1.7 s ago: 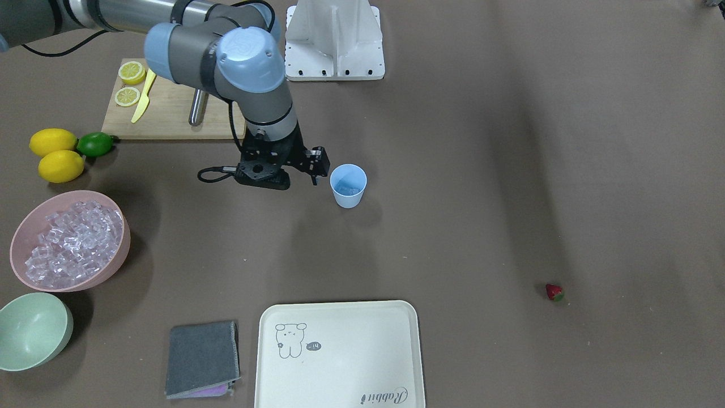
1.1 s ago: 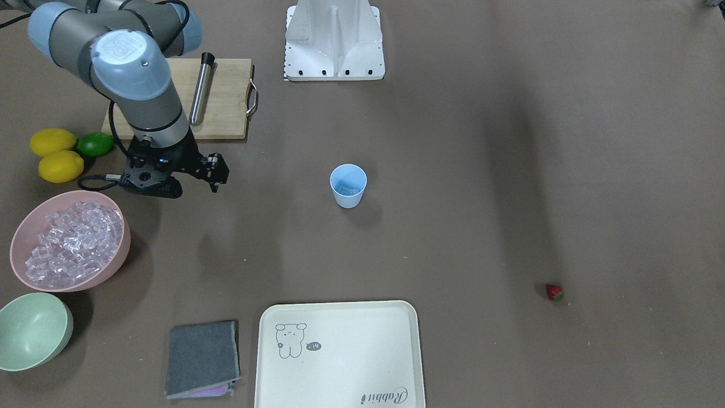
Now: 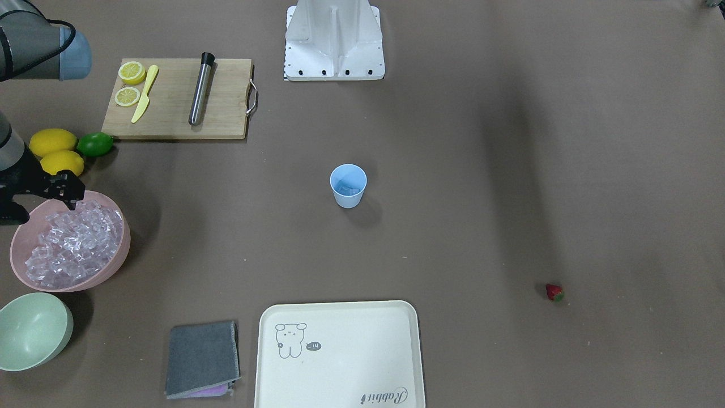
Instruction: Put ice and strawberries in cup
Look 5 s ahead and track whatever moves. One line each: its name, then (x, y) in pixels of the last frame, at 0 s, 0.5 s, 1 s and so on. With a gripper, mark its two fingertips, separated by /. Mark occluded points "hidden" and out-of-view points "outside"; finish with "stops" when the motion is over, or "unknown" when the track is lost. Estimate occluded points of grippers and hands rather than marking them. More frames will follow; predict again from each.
left gripper: (25, 213)/(72, 209) (33, 219)/(87, 209) (30, 224)/(88, 208) (28, 227)/(83, 209) (31, 228)/(77, 213) (34, 229)/(75, 217) (38, 230)/(75, 219) (43, 230)/(75, 220) (47, 229)/(75, 220) (50, 227)/(74, 219) (53, 226)/(74, 219)

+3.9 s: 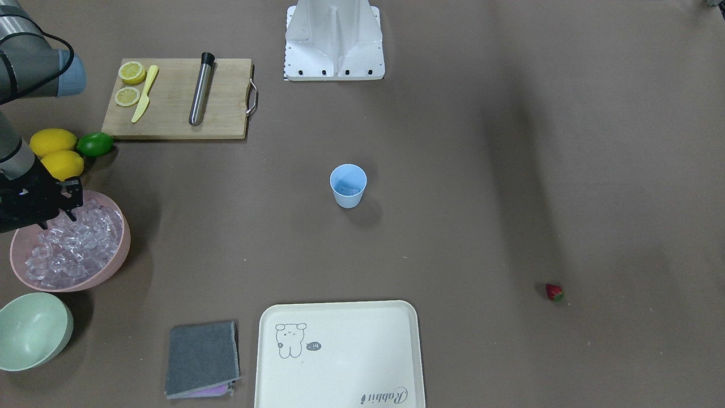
clear ice cube: (62, 224) (63, 224) (64, 223) (65, 222) (87, 208) (111, 194) (180, 175) (264, 156) (309, 153) (326, 164) (341, 174)
left gripper: (46, 229)/(75, 220) (49, 227)/(74, 219) (52, 226)/(74, 219) (55, 224)/(74, 219) (79, 210)/(97, 205) (103, 196)/(120, 191) (172, 177)/(189, 174) (256, 156)/(273, 155) (301, 153)/(318, 153) (318, 163)/(335, 164) (332, 172)/(351, 173)

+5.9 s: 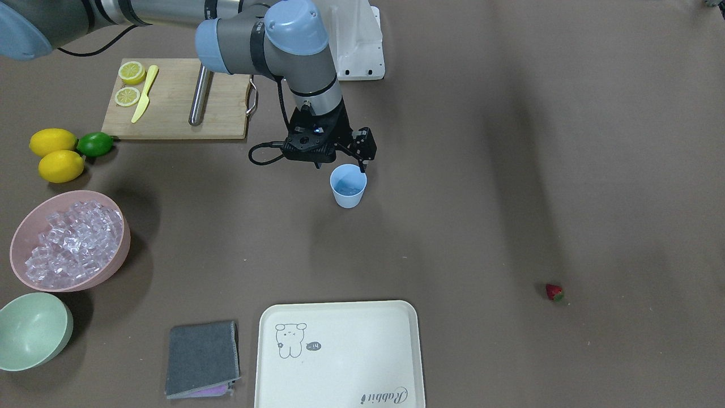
left gripper: (318, 168)/(364, 172) (270, 172)/(315, 176) (218, 176)/(264, 181) (130, 181)/(177, 186) (42, 185)/(90, 191) outside outside outside outside outside outside
right gripper: outside outside outside outside outside outside outside outside (653, 229)/(704, 233) (588, 256)/(635, 259) (559, 270)/(603, 273)

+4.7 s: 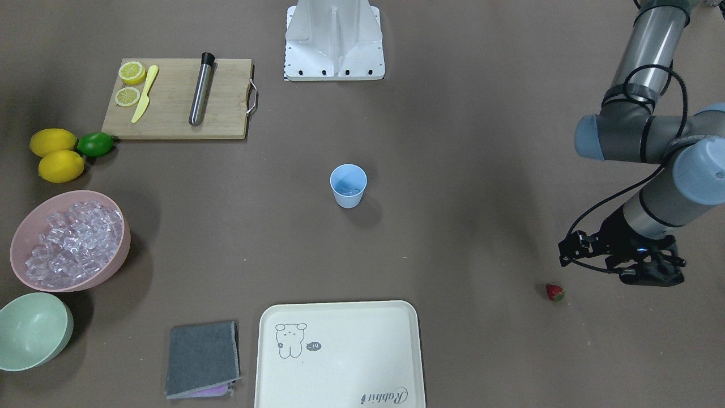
red strawberry: (555, 292) (555, 292) (555, 292) (555, 292) (555, 292) (555, 292) (555, 292) (553, 292) (546, 290) (540, 289) (480, 244)
right gripper: (564, 265)/(609, 269) (556, 272)/(600, 276) (548, 279)/(591, 283) (542, 285)/(582, 288) (542, 287)/(577, 291) (542, 290)/(572, 293) (544, 291)/(567, 294) (544, 292)/(562, 294) (537, 290)/(555, 293) (531, 289)/(549, 291) (470, 243)/(490, 246)

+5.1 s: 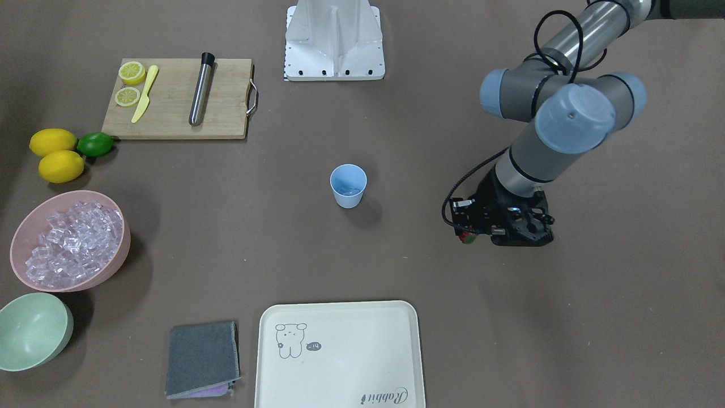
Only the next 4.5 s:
red strawberry: (467, 235) (412, 203) (361, 174) (353, 179) stops
right gripper: (458, 233)/(477, 236) (403, 201)/(422, 204) (352, 171)/(370, 174) (343, 167)/(371, 172) (343, 167)/(381, 173) (390, 174)/(433, 181) (511, 187)/(553, 194) (633, 201)/(673, 206) outside outside

